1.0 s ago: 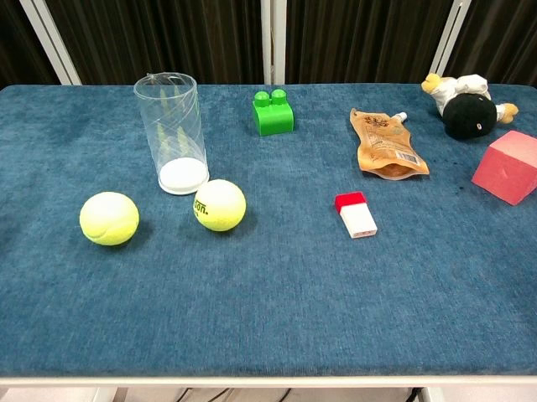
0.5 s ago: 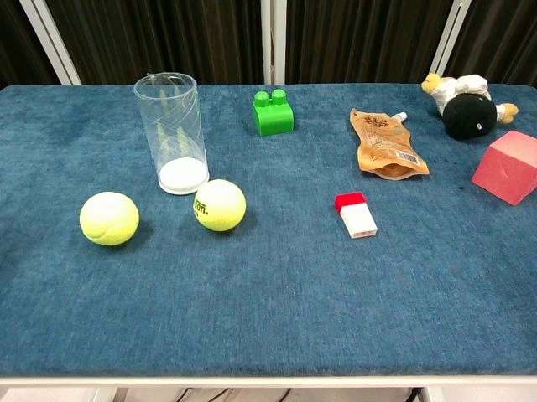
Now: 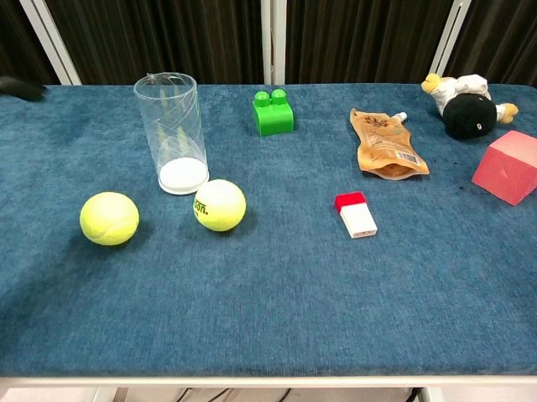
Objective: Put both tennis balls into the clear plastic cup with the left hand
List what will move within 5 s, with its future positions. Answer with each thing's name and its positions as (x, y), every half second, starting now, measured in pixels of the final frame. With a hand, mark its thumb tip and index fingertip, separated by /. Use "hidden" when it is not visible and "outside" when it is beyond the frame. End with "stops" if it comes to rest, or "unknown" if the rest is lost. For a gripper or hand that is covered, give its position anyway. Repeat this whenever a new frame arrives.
yellow tennis ball: (109, 219) (109, 219) (109, 219) (87, 181) (65, 35) (146, 45) (163, 60) (180, 161) stops
white and black robot hand: (0, 172)/(43, 95) (68, 232)/(115, 149) (106, 262)/(139, 206) (101, 213)/(117, 165) (88, 75)/(92, 12) (162, 79)/(177, 25) (170, 82)/(194, 34) (169, 80)/(193, 15) (184, 153)/(231, 86) (192, 213)/(242, 153) (200, 232)/(244, 180)

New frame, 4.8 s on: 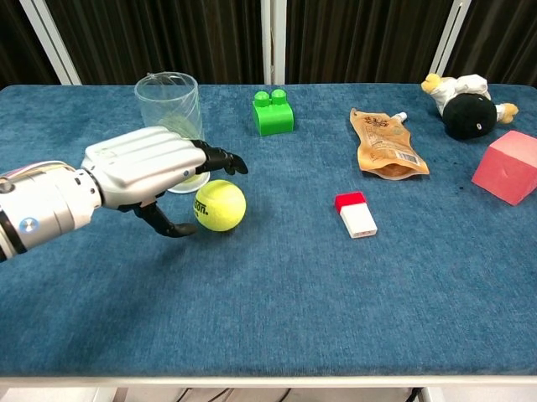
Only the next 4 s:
yellow tennis ball: (220, 205) (216, 209) (186, 102) (153, 40) (136, 49) (147, 61) (158, 88) (174, 122) (175, 121)
white and black robot hand: (196, 229)/(246, 172) (206, 236)/(241, 193) (184, 138)/(209, 79) (157, 77)/(174, 13) (142, 78)/(156, 25) (151, 89)/(167, 38) (143, 89)/(164, 30) (133, 82)/(153, 17) outside

